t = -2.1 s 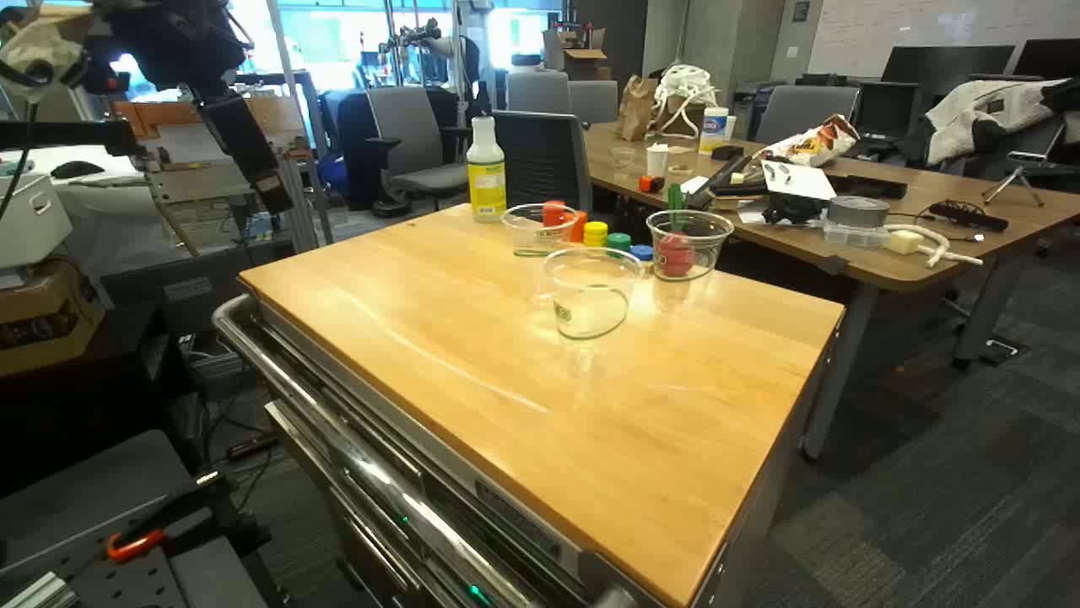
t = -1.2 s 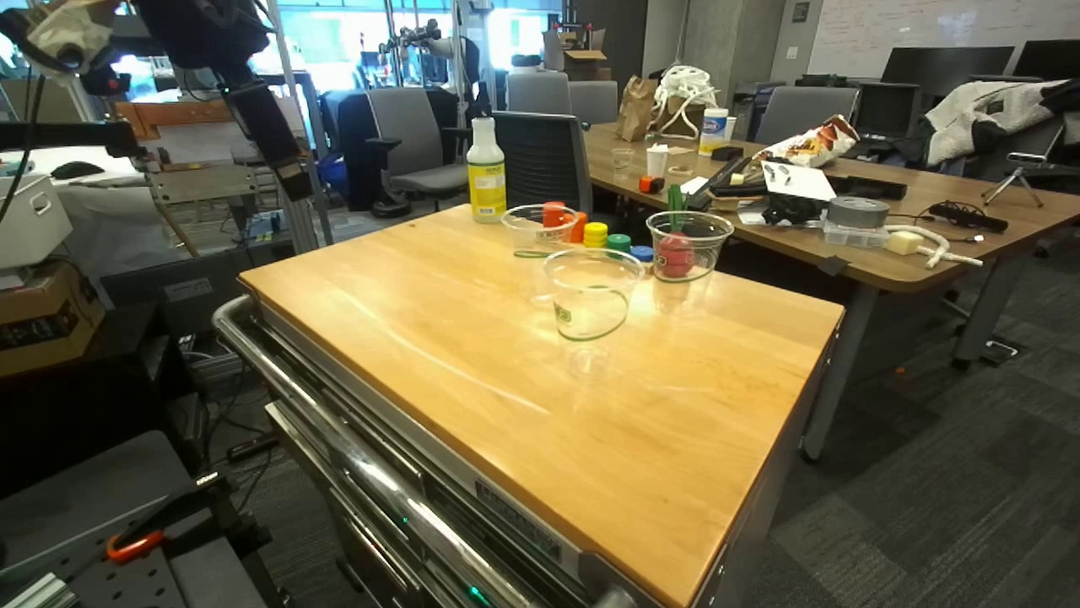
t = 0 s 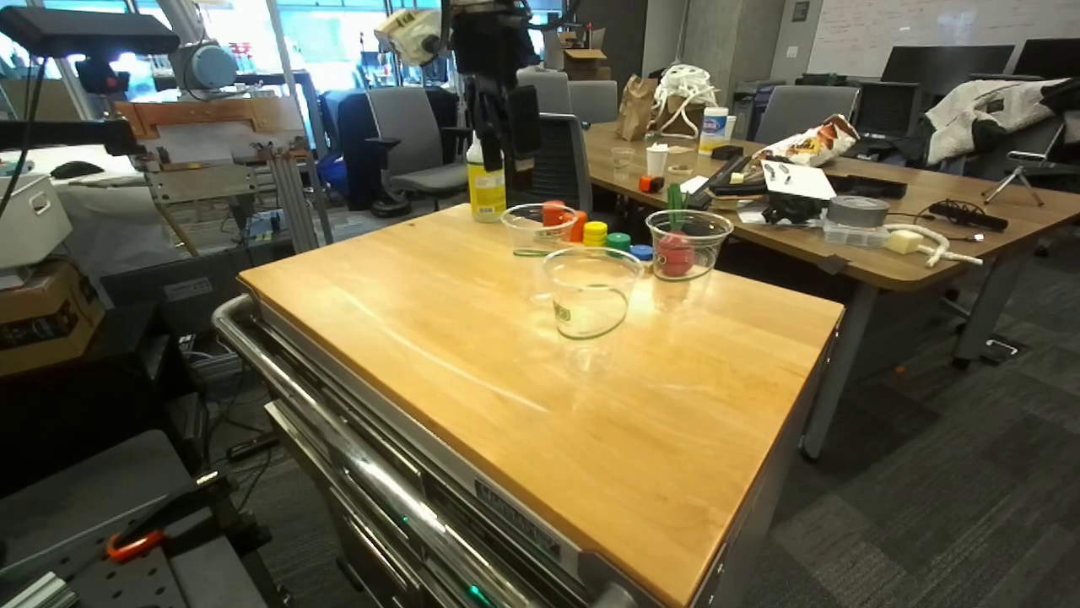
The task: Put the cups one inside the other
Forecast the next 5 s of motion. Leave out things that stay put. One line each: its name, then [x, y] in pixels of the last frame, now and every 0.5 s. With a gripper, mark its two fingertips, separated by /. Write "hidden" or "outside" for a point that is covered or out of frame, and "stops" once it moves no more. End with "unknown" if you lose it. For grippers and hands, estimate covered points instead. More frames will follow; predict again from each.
clear plastic cup: [540, 252] [540, 252] [540, 252] [540, 251] [548, 239] [560, 187] [606, 187] [653, 187] [686, 203] [681, 250] [680, 252]
gripper: [523, 192]/[495, 173] [536, 211]/[508, 195] [547, 244]/[518, 226] [562, 243]/[550, 235] [559, 239]/[557, 237] [573, 172]/[572, 170] [651, 70]/[650, 68] [693, 138]/[692, 136] [697, 199]/[696, 197] [702, 234]/[695, 219] [719, 235]/[701, 201]

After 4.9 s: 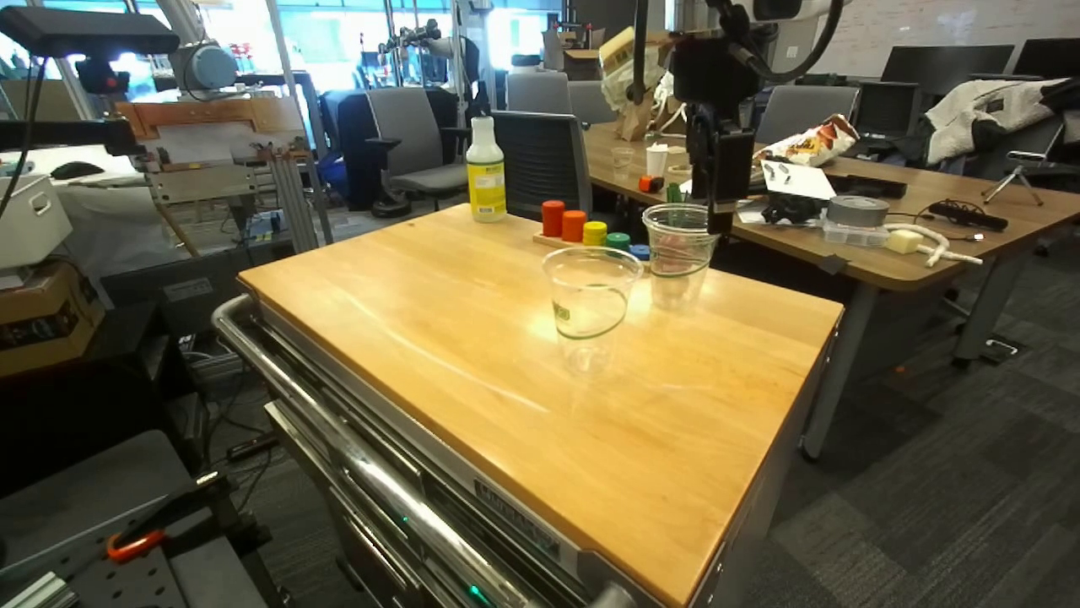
clear plastic cup: [680, 252] [680, 252] [671, 249] [653, 213] [614, 130] [537, 88] [513, 129] [549, 185] [593, 179] [596, 202] [596, 235]
clear plastic cup: [680, 258] [680, 258] [672, 256] [654, 220] [616, 138] [539, 97] [516, 139] [550, 195] [594, 189] [597, 210] [597, 244]
gripper: [719, 235]/[702, 203] [701, 231]/[683, 199] [677, 254]/[669, 242] [663, 254]/[662, 252] [620, 140]/[620, 138] [513, 105]/[514, 103] [483, 153]/[485, 150] [540, 211]/[541, 209] [591, 193]/[591, 191] [593, 222]/[593, 220] [594, 267]/[594, 265]

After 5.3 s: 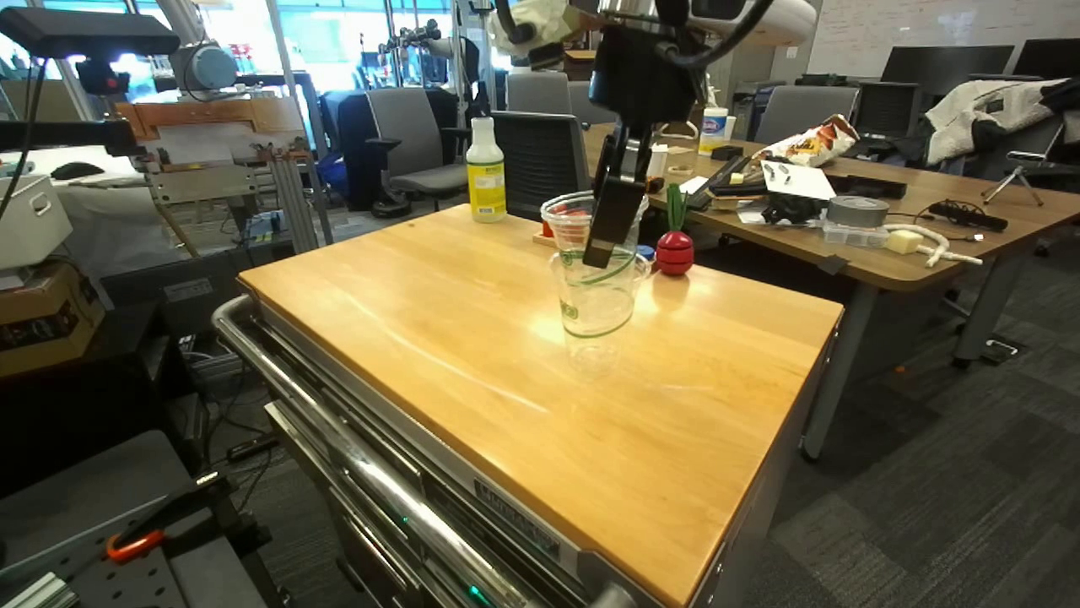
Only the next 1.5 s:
clear plastic cup: [596, 253] [593, 278] [591, 299] [593, 300]
clear plastic cup: [597, 262] [594, 285] [591, 306] [593, 307]
gripper: [595, 273]/[595, 270] [600, 272]/[601, 245] [585, 228]/[587, 189] [516, 60]/[497, 47]

